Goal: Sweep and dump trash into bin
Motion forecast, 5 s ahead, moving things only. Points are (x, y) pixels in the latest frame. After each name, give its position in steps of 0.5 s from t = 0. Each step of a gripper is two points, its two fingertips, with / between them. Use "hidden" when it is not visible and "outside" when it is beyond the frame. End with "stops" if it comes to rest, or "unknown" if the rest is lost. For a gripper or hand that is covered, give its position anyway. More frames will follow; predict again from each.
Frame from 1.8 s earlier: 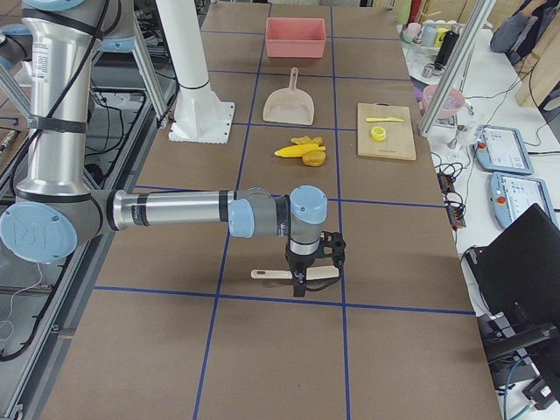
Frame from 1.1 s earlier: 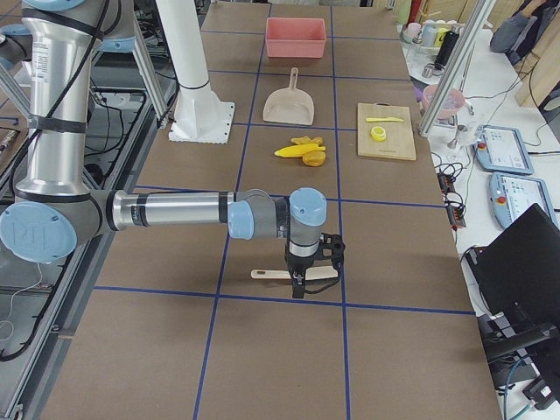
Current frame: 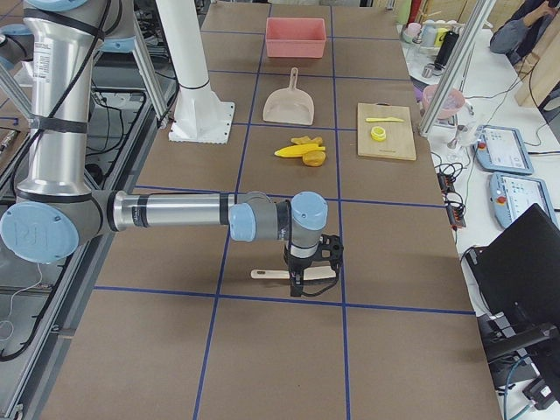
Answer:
beige hand brush: (297, 273) (297, 273) (297, 273) (298, 273) (299, 272) (300, 272) (307, 265) (316, 252) (319, 241) (324, 225) (323, 206)
robot's left gripper: outside/(306, 0) outside/(306, 1) outside/(307, 0) outside outside outside/(325, 1) (332, 10)/(324, 18) (323, 35)/(309, 42) (310, 56)/(293, 60) (308, 68)/(291, 70) (302, 78)/(284, 79)
robot's right gripper: (294, 264)/(294, 292) (284, 265)/(283, 293) (275, 264)/(274, 291) (268, 266)/(268, 291) (270, 268)/(271, 286) (271, 272)/(271, 280) (278, 269)/(279, 276) (288, 257)/(289, 264) (288, 247)/(288, 255) (294, 225)/(294, 232) (296, 203)/(296, 211)

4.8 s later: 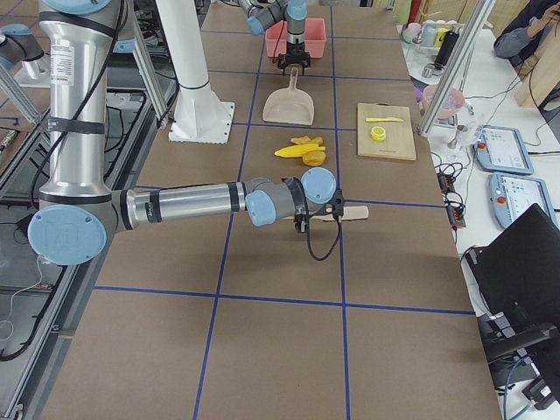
beige hand brush: (327, 214) (317, 195) (307, 176) (305, 167) (304, 165) (303, 164) (302, 161) (301, 153) (300, 141) (298, 129) (303, 124)
beige dustpan: (289, 103) (289, 103) (289, 103) (297, 103) (302, 106) (305, 109) (306, 112) (304, 117) stops
yellow toy corn cob: (298, 150) (298, 150) (298, 150) (298, 150) (299, 150) (300, 150) (300, 149) (298, 145) (295, 141) (291, 137) (290, 135)
robot's left gripper: (304, 75)/(286, 77) (303, 80)/(285, 81) (304, 83)/(287, 84) (301, 84)/(290, 85) (301, 79)/(294, 80) (304, 82)/(297, 83) (304, 89)/(297, 89) (304, 96)/(297, 96) stops
robot's right gripper: (296, 213)/(297, 221) (291, 187)/(290, 194) (280, 170)/(280, 177) (277, 161)/(277, 167) (280, 162)/(280, 168) (279, 162)/(279, 168) (279, 159)/(279, 165) (276, 149)/(277, 155) (274, 134)/(274, 139) (273, 122)/(273, 128) (275, 118)/(275, 123)

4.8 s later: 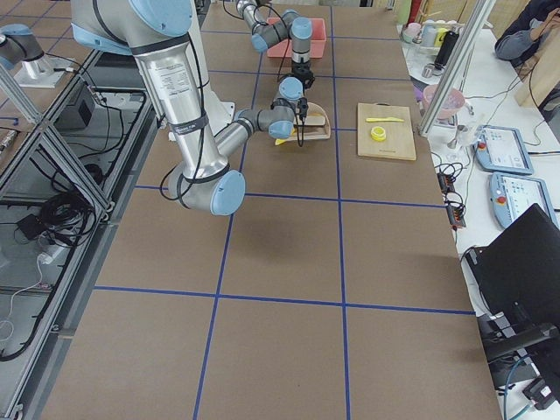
beige hand brush: (297, 122) (311, 126) (324, 131) (337, 140) (346, 161) (327, 206) (320, 223) (315, 233) (311, 242) stops
beige dustpan: (304, 120) (305, 120) (305, 120) (306, 120) (306, 120) (308, 119) (313, 104) (319, 86) (324, 68) (323, 48) (322, 29)
yellow toy corn cob: (290, 135) (290, 135) (291, 136) (292, 136) (294, 134) (296, 132) (301, 117) (307, 97) (312, 78) (313, 57) (313, 39)
orange-brown toy potato: hidden hidden hidden hidden hidden (319, 122) (323, 106) (328, 86) (332, 66) (331, 45) (329, 25)
tan toy ginger root: hidden hidden hidden hidden (294, 123) (293, 124) (296, 110) (301, 91) (305, 73) (305, 54) (305, 35)
robot's left gripper: (304, 97)/(297, 97) (304, 98)/(297, 99) (304, 99)/(298, 100) (305, 100)/(298, 101) (305, 101)/(298, 101) (305, 100)/(298, 101) (305, 96)/(298, 98) (309, 88)/(302, 89) (313, 59)/(307, 61) (309, 34)/(303, 37) (307, 17)/(301, 20)
robot's right gripper: (274, 118)/(274, 124) (279, 117)/(279, 122) (293, 118)/(293, 123) (312, 142)/(312, 148) (317, 175)/(318, 181) (296, 215)/(297, 221) (286, 236)/(286, 242) (285, 239)/(285, 246) (283, 239)/(283, 245) (283, 239)/(283, 245) (284, 234)/(284, 249)

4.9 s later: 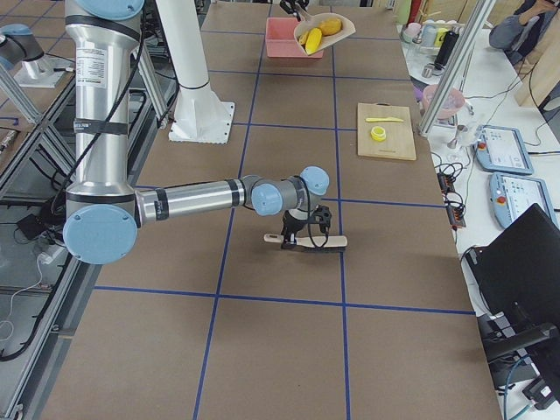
beige dustpan: (323, 31) (318, 19) (312, 12) (305, 7) (297, 6) (288, 7) (280, 9) (271, 12) (263, 15) stops
yellow toy corn cob: (313, 40) (309, 29) (303, 22) (297, 17) (289, 15) (281, 14) (275, 15) (270, 18) (265, 22) (277, 27) (293, 32)
orange-brown toy potato: (330, 26) (323, 16) (316, 10) (308, 6) (299, 5) (290, 5) (282, 7) (277, 11) (272, 16) stops
tan toy ginger root: (305, 37) (301, 26) (295, 19) (289, 14) (282, 11) (275, 10) (268, 12) (262, 16) (257, 20) (258, 22) (262, 22)
robot's left gripper: (308, 19)/(301, 22) (303, 10)/(297, 14) (298, 7)/(292, 10) (291, 5)/(285, 8) (284, 1)/(279, 4) outside/(270, 0) outside (257, 0)/(252, 2) (249, 2)/(245, 3) (245, 3)/(241, 4) (244, 4)/(241, 4)
robot's right gripper: (284, 236)/(284, 248) (287, 227)/(287, 248) (305, 226)/(306, 249) (307, 254)/(309, 282) (287, 277)/(289, 308) (286, 273)/(289, 304) (286, 273)/(289, 304) (285, 276)/(287, 307) (286, 277)/(288, 308) (284, 283)/(285, 314) (283, 285)/(285, 316)

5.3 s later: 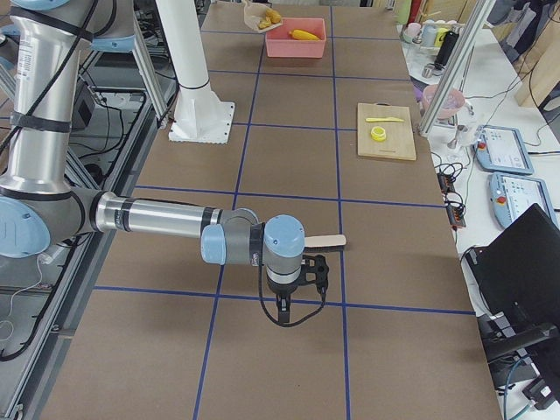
beige dustpan: (261, 16) (264, 16) (268, 16) (271, 17) (269, 17) (266, 17) (263, 16) (261, 15) (270, 12) (280, 10) (288, 13)
orange-brown toy potato: (273, 17) (276, 17) (279, 17) (282, 18) (284, 23) (287, 28) (290, 33) stops
tan toy ginger root: (264, 23) (268, 23) (272, 23) (276, 24) (276, 24) (275, 25) (278, 28) (288, 39) stops
robot's left gripper: (245, 4)/(241, 5) (246, 5)/(242, 5) (250, 5)/(246, 6) (254, 4)/(251, 5) (255, 2)/(252, 4) outside/(251, 2) outside outside outside outside outside

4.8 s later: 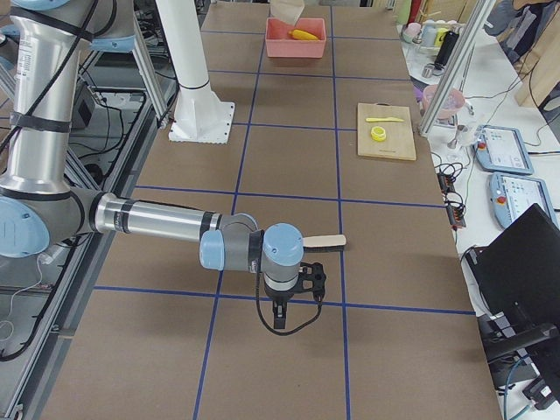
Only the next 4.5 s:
beige dustpan: (286, 8) (290, 19) (295, 31) (299, 42) (300, 57) (300, 73) (295, 80) (288, 85) (285, 88) (284, 90)
robot's left gripper: outside outside (292, 1)/(287, 3) (297, 26)/(290, 27) (306, 46)/(300, 46) (304, 58)/(298, 58) (303, 63)/(296, 63) (293, 70)/(286, 70) stops

